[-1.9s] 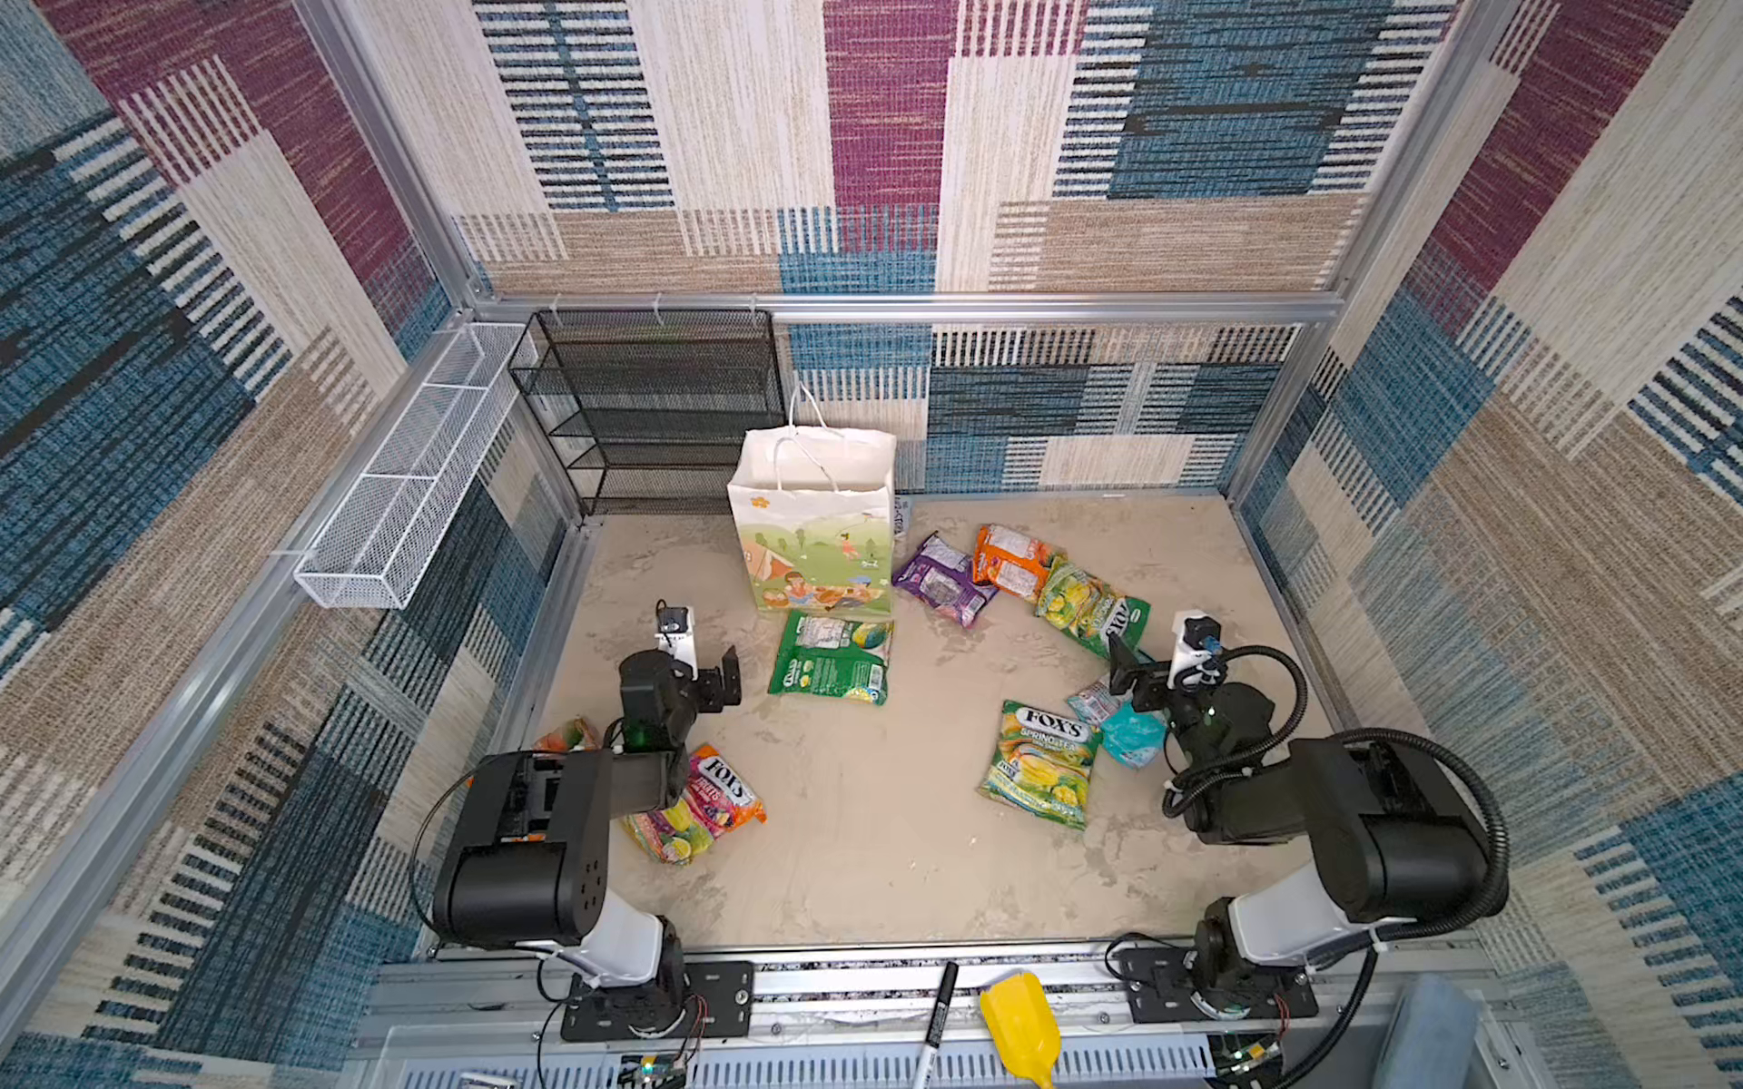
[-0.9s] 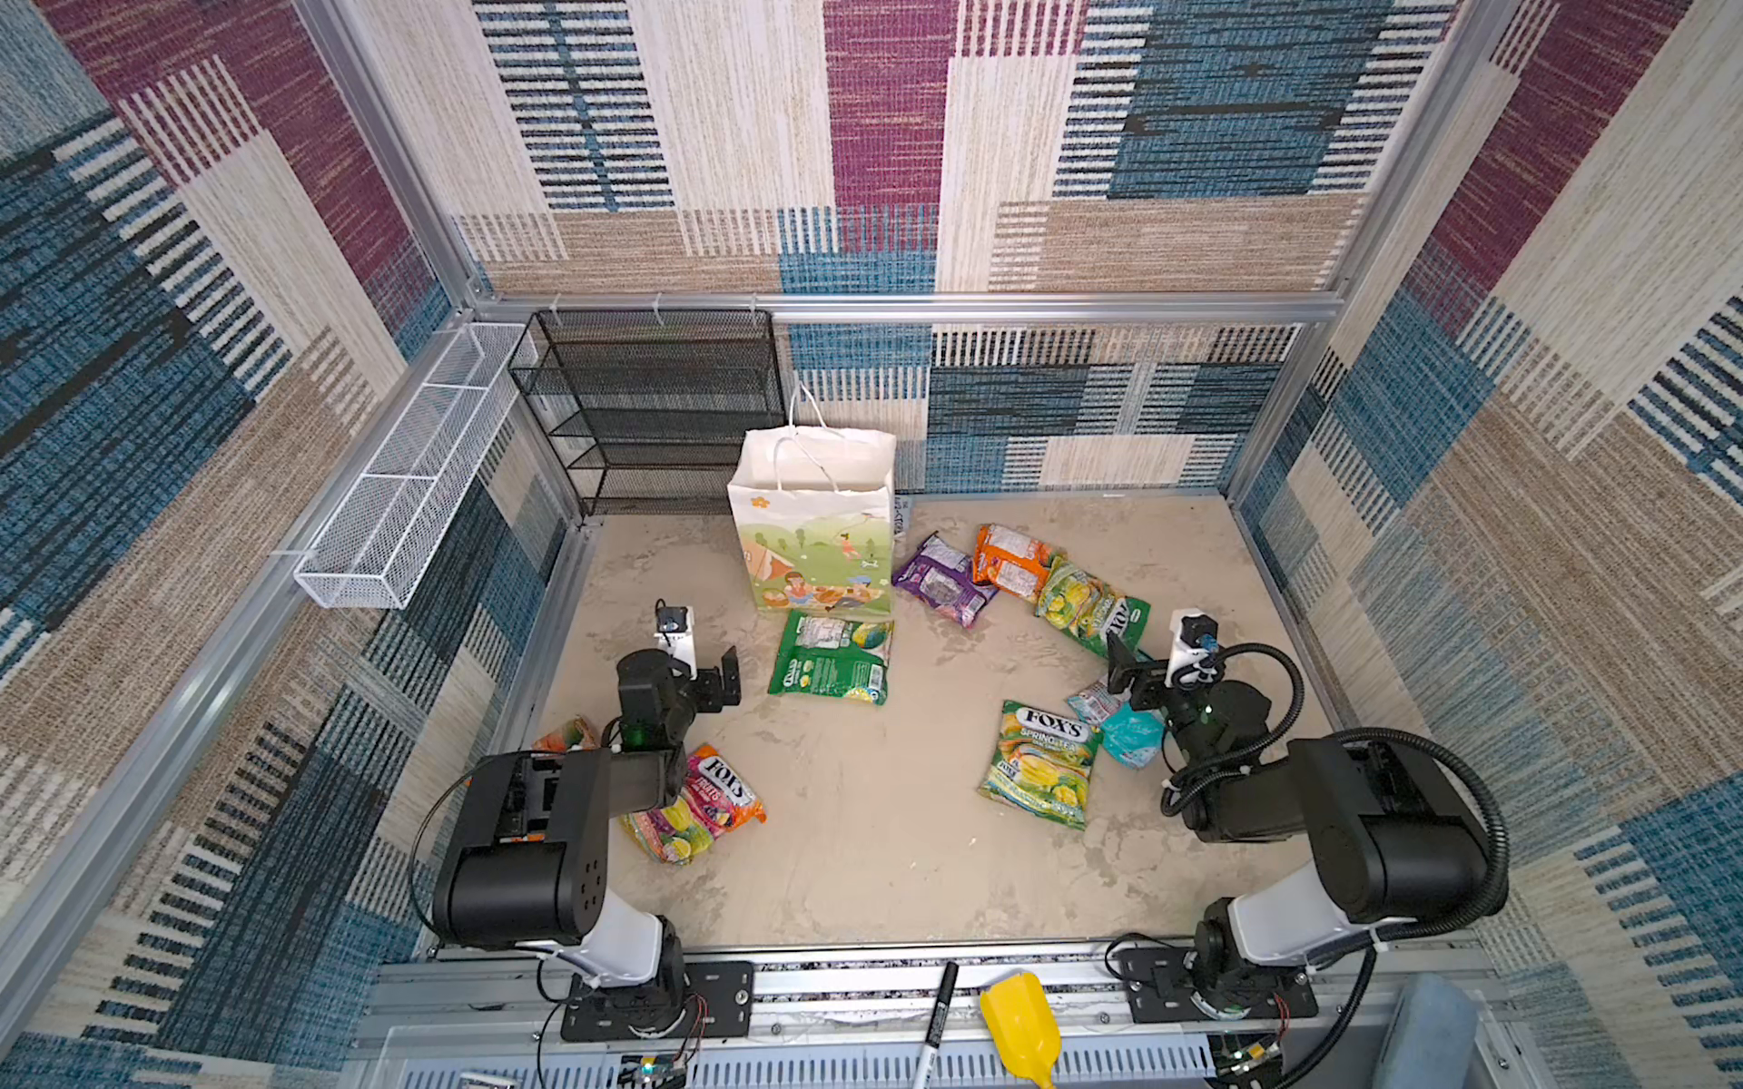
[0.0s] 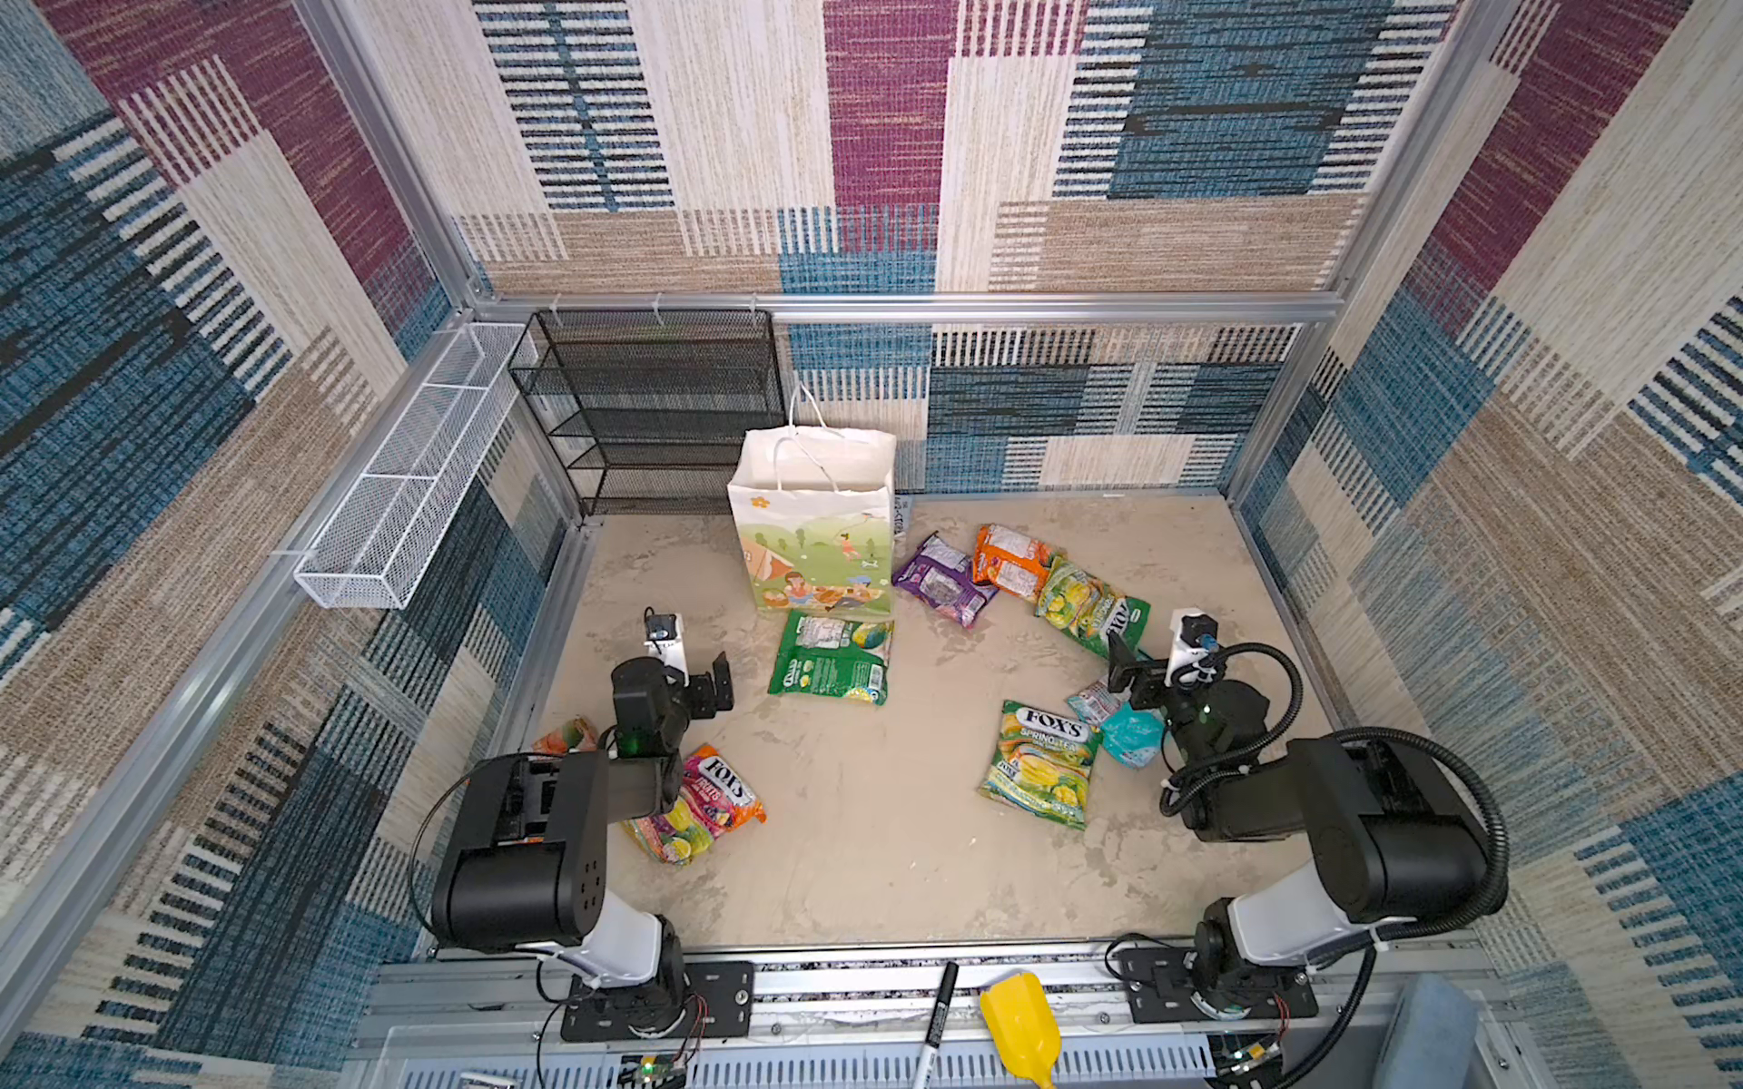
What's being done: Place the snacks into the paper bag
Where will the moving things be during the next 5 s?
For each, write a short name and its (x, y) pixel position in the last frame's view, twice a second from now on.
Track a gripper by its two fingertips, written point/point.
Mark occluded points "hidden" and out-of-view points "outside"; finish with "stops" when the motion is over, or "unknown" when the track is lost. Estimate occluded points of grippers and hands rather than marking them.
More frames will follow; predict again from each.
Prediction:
robot's left gripper: (657, 659)/(723, 656) (613, 623)/(686, 606) (612, 657)/(686, 630) (663, 693)/(733, 680) (676, 695)/(745, 687) (683, 697)/(752, 690) stops
robot's right gripper: (1113, 634)/(1180, 628) (1154, 568)/(1222, 578) (1091, 470)/(1137, 508) (911, 417)/(966, 438) (877, 460)/(922, 474) (888, 457)/(924, 469) (883, 455)/(922, 468) (880, 463)/(909, 472) (907, 454)/(908, 455) (886, 451)/(929, 465) (887, 463)/(911, 471)

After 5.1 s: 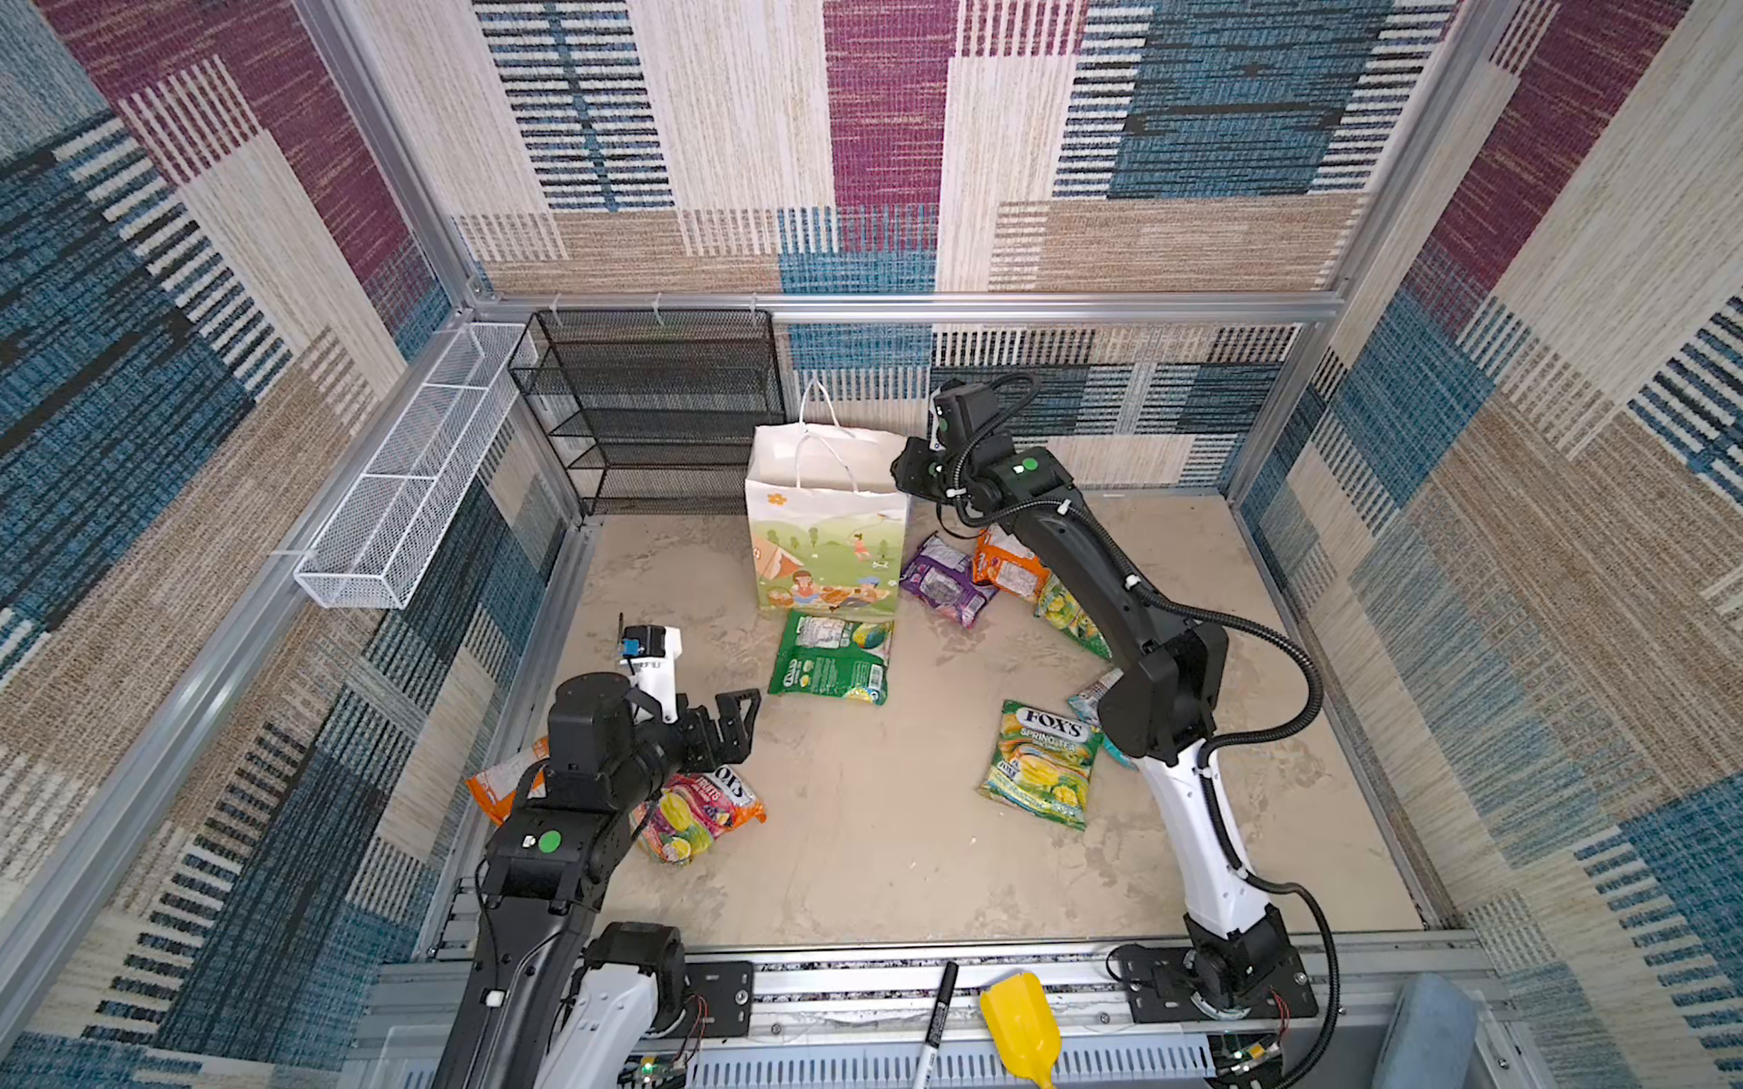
white printed paper bag: (828, 517) (852, 507) (918, 482) (940, 599) (915, 656) (933, 652) stops
robot's left gripper: (688, 698)/(758, 696) (689, 699)/(759, 697) (686, 698)/(757, 697) (682, 698)/(754, 695) (686, 691)/(751, 675) (735, 671)/(788, 648) (803, 711)/(849, 694) (839, 740)/(884, 726) (821, 711)/(869, 697) (719, 663)/(794, 658) (689, 693)/(768, 693)
robot's right gripper: (894, 464)/(910, 470) (916, 458)/(917, 459) (961, 401)/(963, 401) (984, 506)/(986, 506) (971, 554)/(976, 553) (977, 475)/(1042, 475) (1091, 622)/(1133, 639) (1026, 669)/(1057, 688) (1015, 606)/(1056, 625) (1026, 577)/(1084, 599) (976, 624)/(1037, 644)

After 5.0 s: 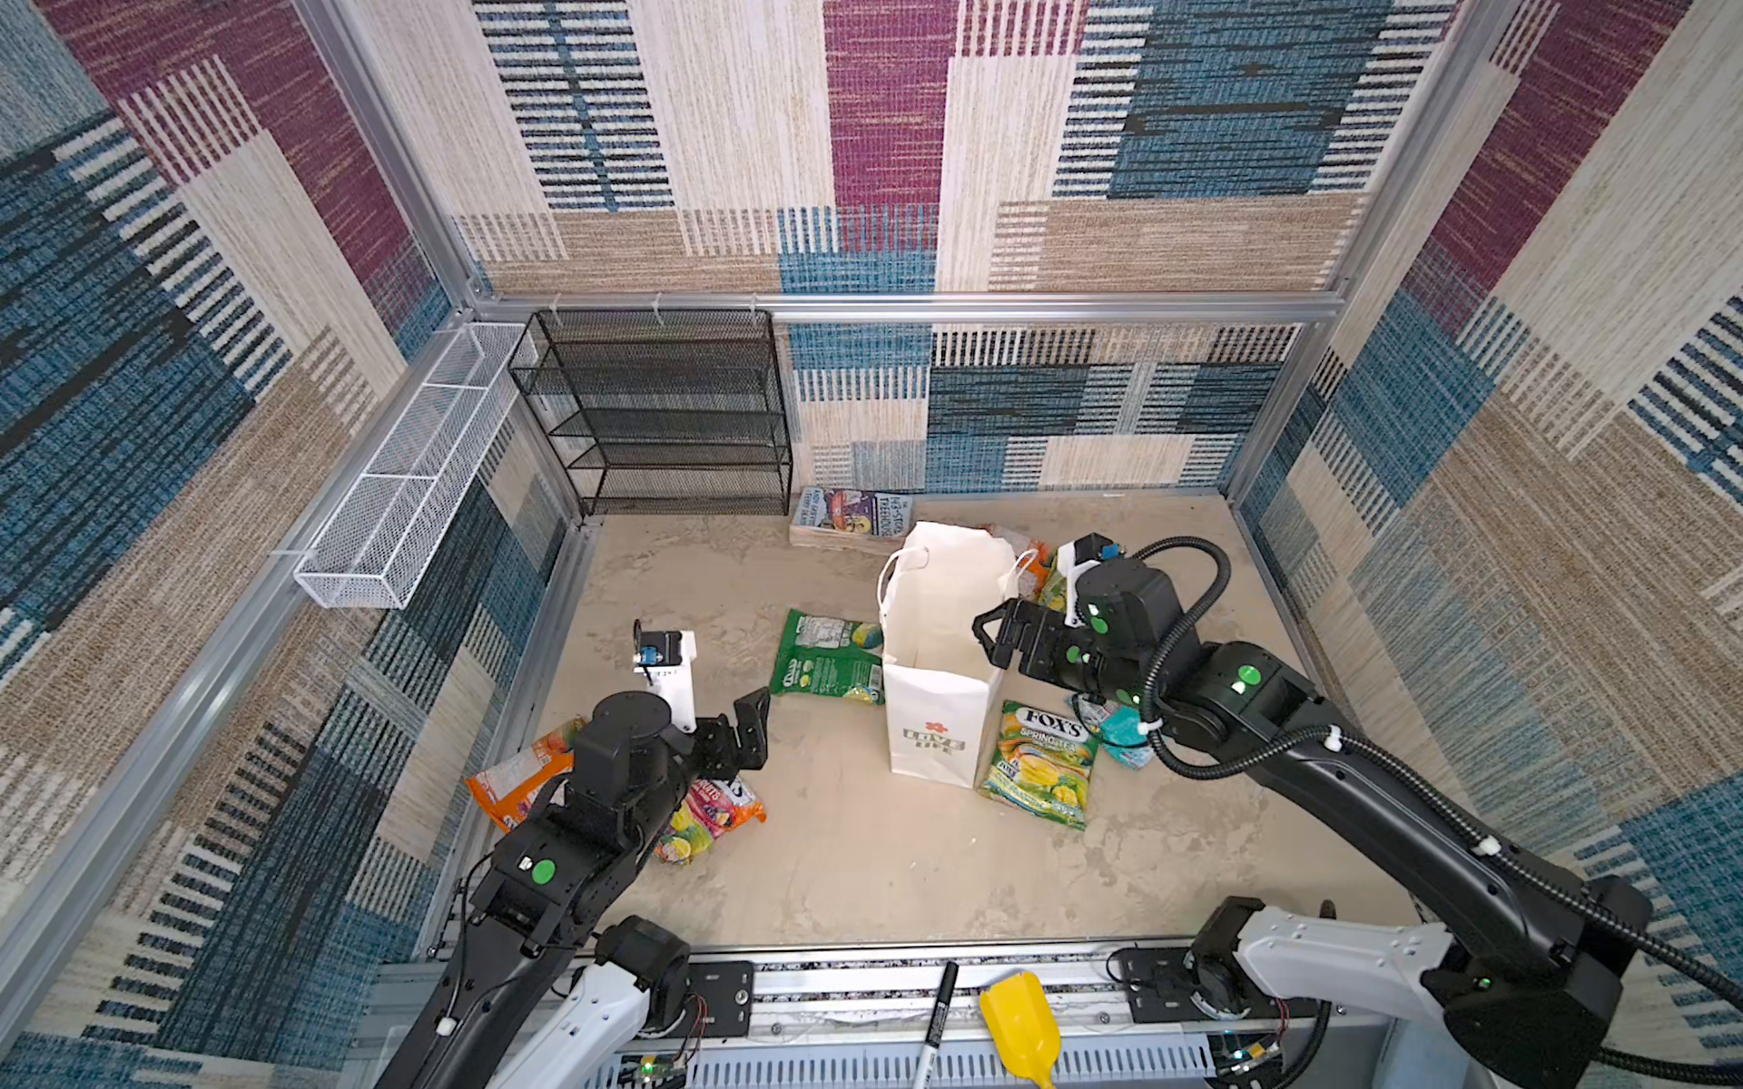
pink and orange Fox's candy packet: (692, 803) (692, 803) (692, 803) (692, 803) (692, 803) (692, 803) (703, 790) (708, 779) (724, 643) (791, 502) (966, 494)
robot's left gripper: (689, 693)/(768, 693) (686, 703)/(763, 703) (653, 764)/(731, 734) (642, 863)/(697, 796) (645, 851)/(694, 781) (661, 869)/(706, 799) (688, 837)/(716, 790) (705, 802)/(713, 789) (713, 686)/(717, 682) (772, 503)/(776, 500) (967, 510)/(973, 508)
robot's right gripper: (976, 624)/(1037, 644) (998, 621)/(1013, 626) (1005, 621)/(1007, 622) (1002, 627)/(1003, 627) (997, 630)/(1000, 630) (993, 628)/(994, 628) (993, 629)/(995, 629) (988, 631)/(990, 631) stops

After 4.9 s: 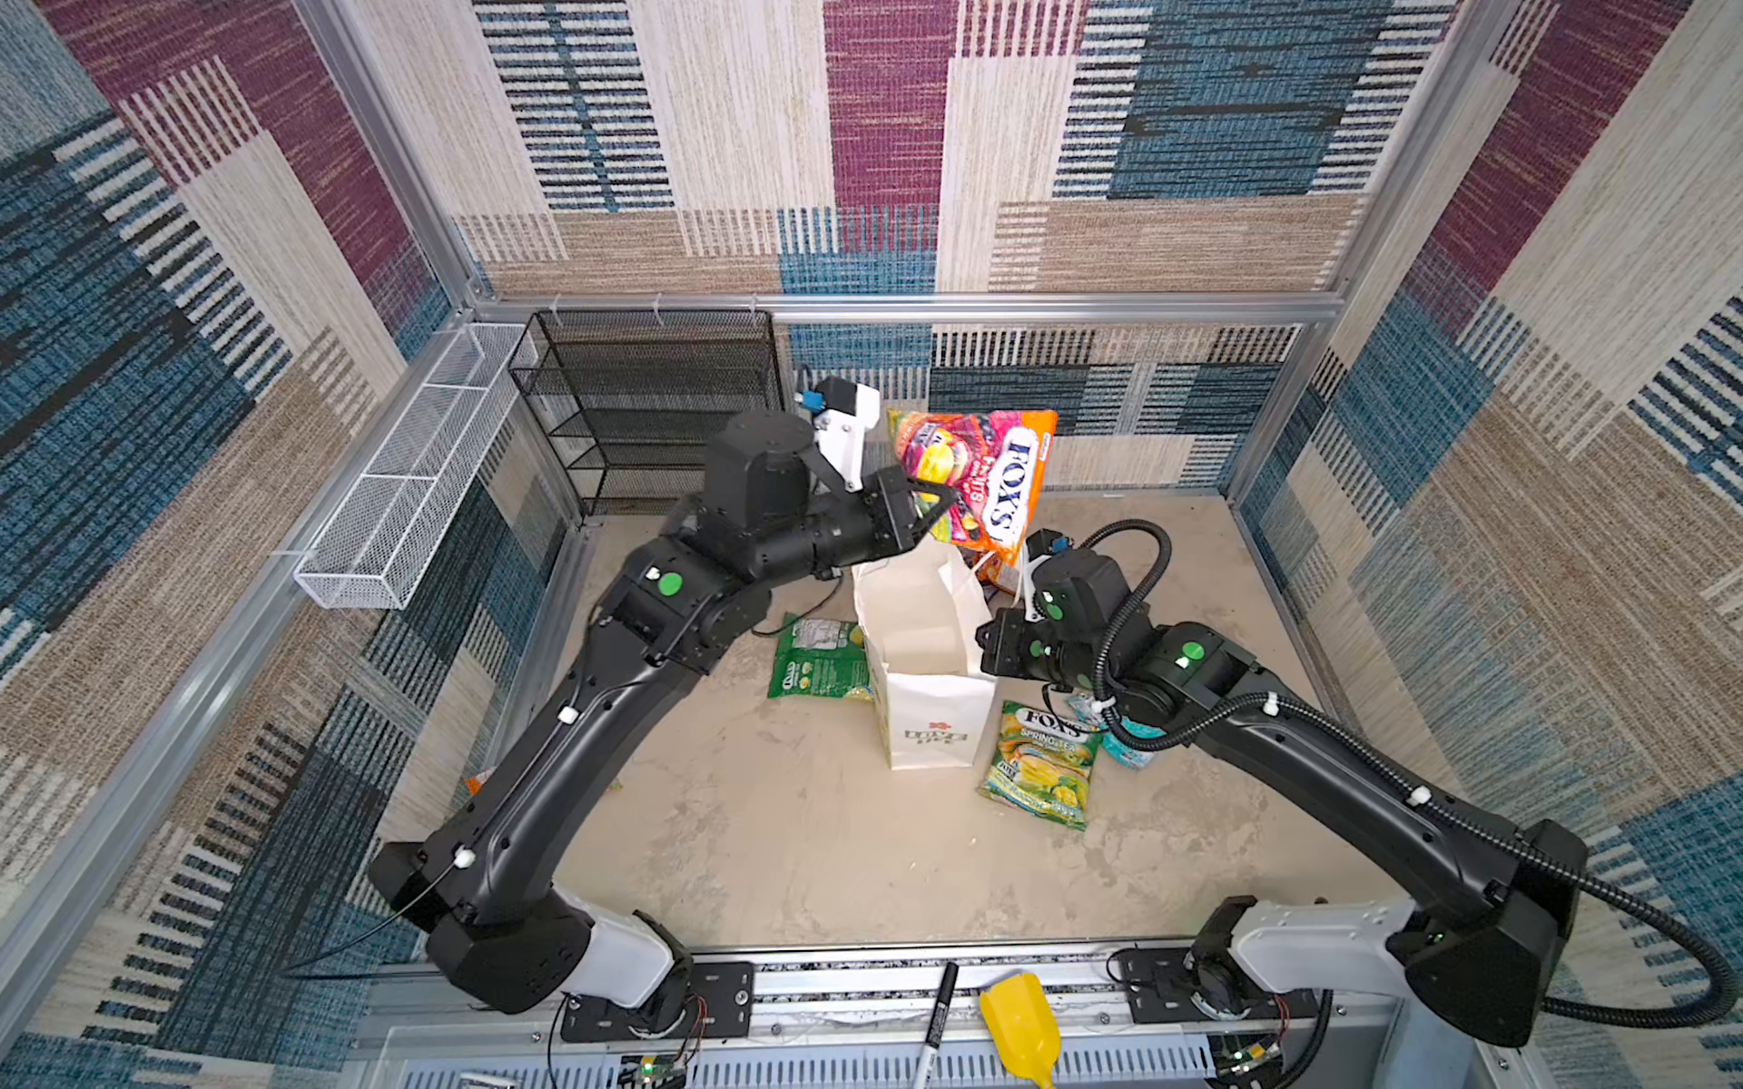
pink and orange Fox's candy packet: (972, 485) (940, 534) (931, 562) (923, 591) (931, 648) stops
orange snack packet: (542, 781) (542, 781) (542, 781) (542, 781) (542, 781) (542, 781) (542, 781) (542, 781) (546, 779) (570, 772) (599, 730)
robot's left gripper: (943, 494)/(949, 492) (928, 552)/(933, 550) (898, 574)/(904, 573) (886, 586)/(914, 585) (871, 540)/(947, 542) (629, 618)/(721, 593) (593, 783)/(649, 718) (542, 806)/(577, 734) (542, 817)/(572, 755) (575, 789)/(590, 758) (599, 758)/(607, 739)

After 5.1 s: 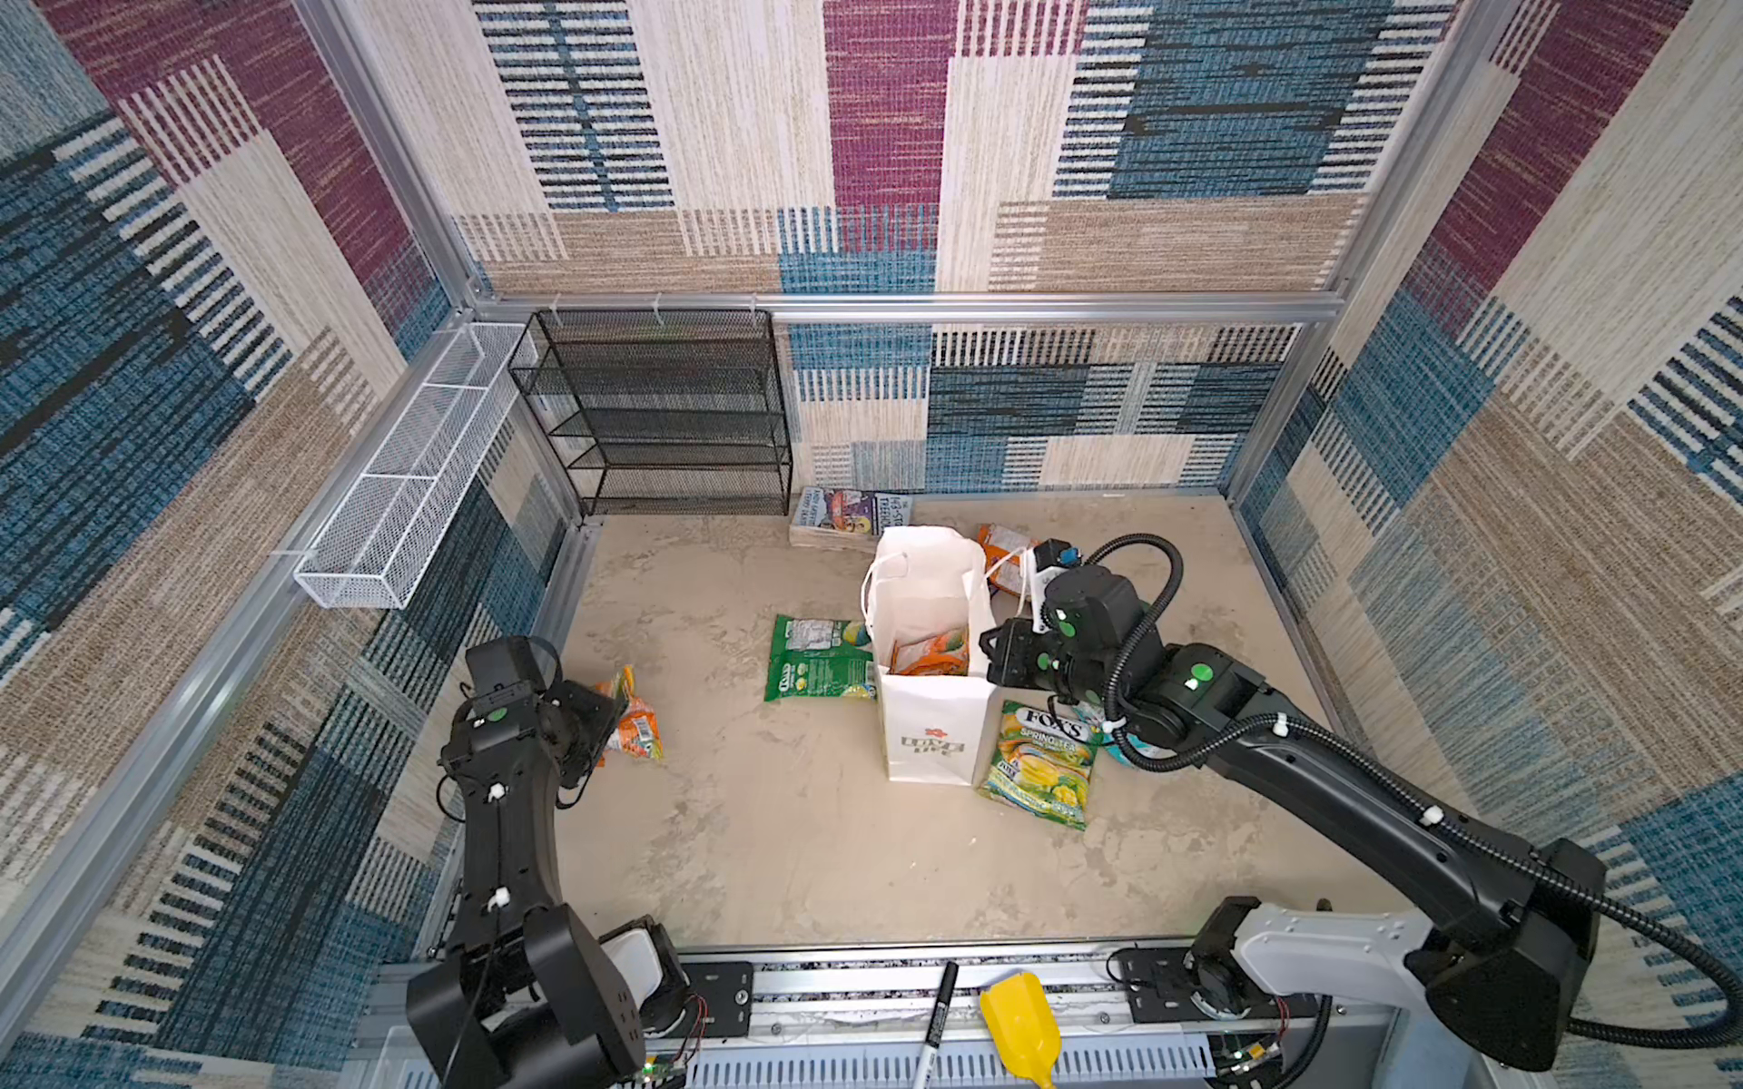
orange snack packet: (605, 716) (678, 577) (880, 539) (946, 589) (942, 626) (938, 643) (931, 653) stops
robot's left gripper: (601, 736)/(611, 719) (684, 595)/(696, 584) (872, 558)/(886, 553) (927, 585)/(942, 580) (933, 618)/(950, 616) (917, 623)/(958, 621) (927, 593)/(974, 591) (779, 560)/(865, 562) (715, 658)/(787, 632) (774, 670)/(830, 648) (783, 661)/(835, 647)

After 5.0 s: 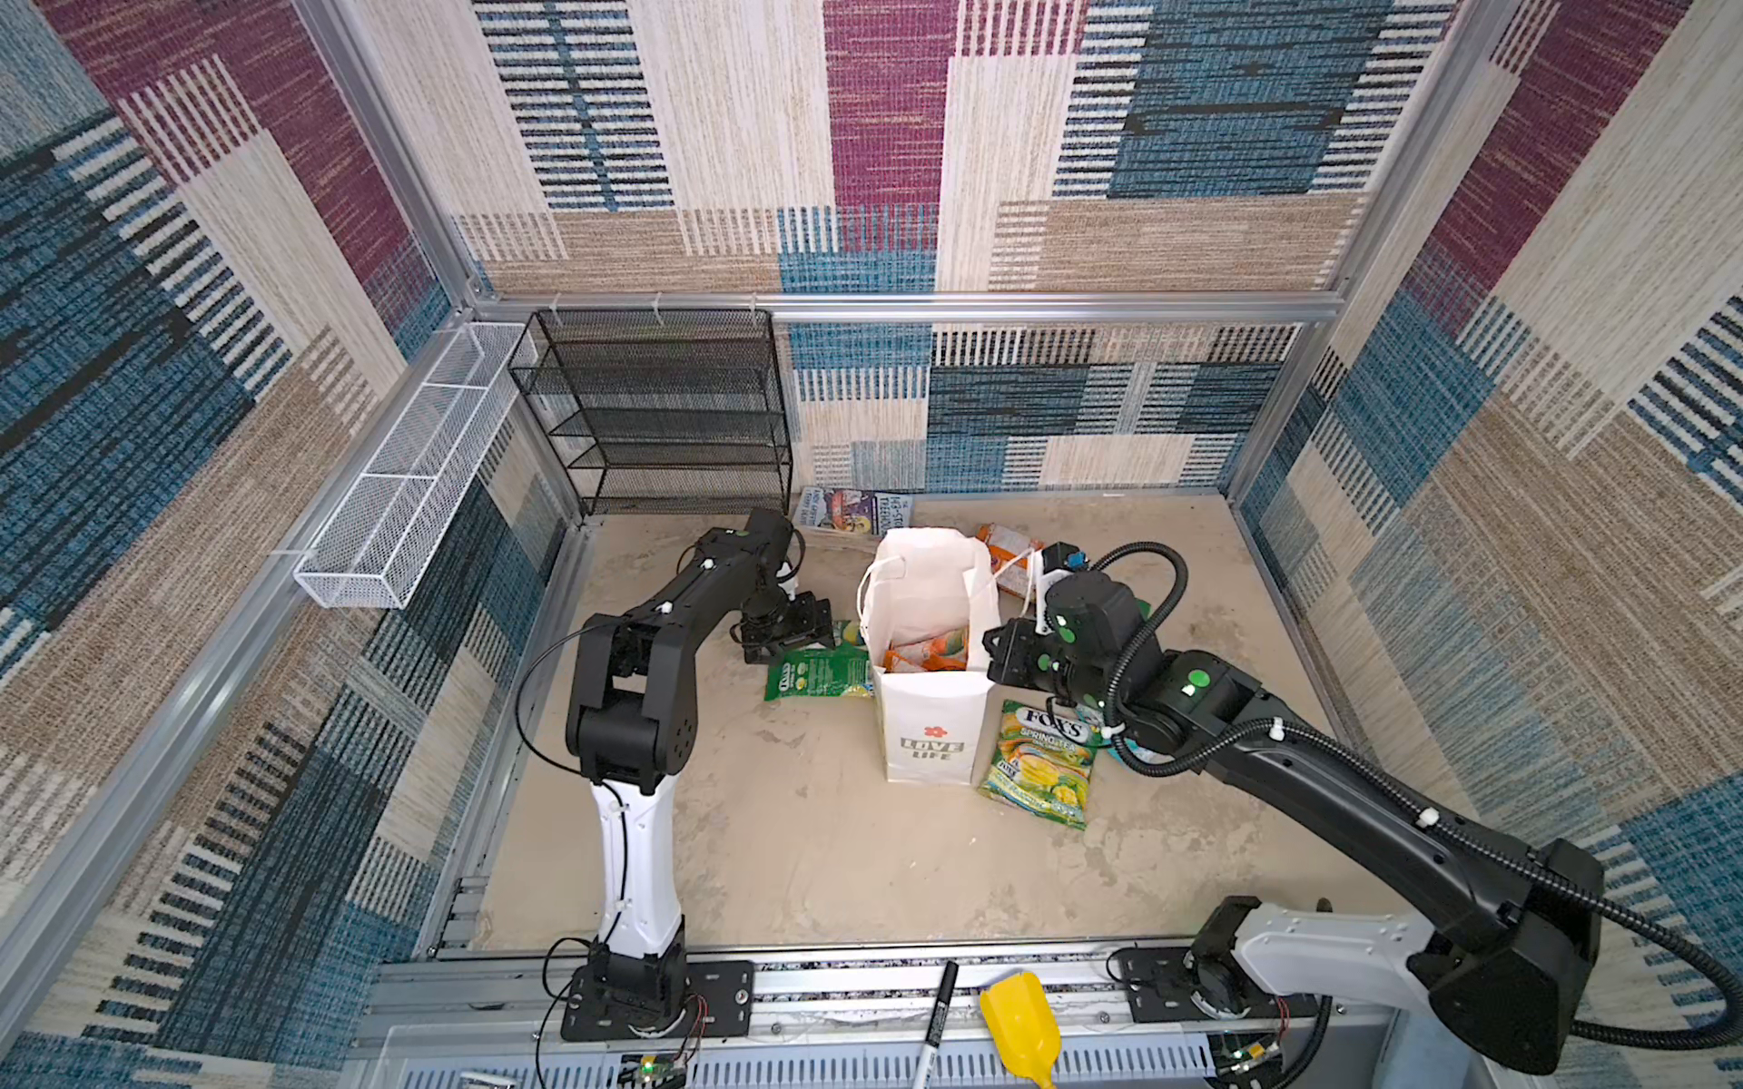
green snack packet: (825, 659) (825, 659) (829, 661) (835, 655) (827, 620) (842, 556) (857, 491) (932, 533) (934, 593) (926, 638) (930, 645)
robot's left gripper: (783, 661)/(835, 647) (785, 668)/(833, 659) (801, 672)/(829, 667) (816, 658)/(821, 656) (794, 622)/(799, 619) (737, 560)/(743, 557) (783, 492)/(789, 491) (900, 540)/(908, 542) (901, 589)/(908, 592) (923, 619)/(929, 623) (925, 593)/(969, 613)

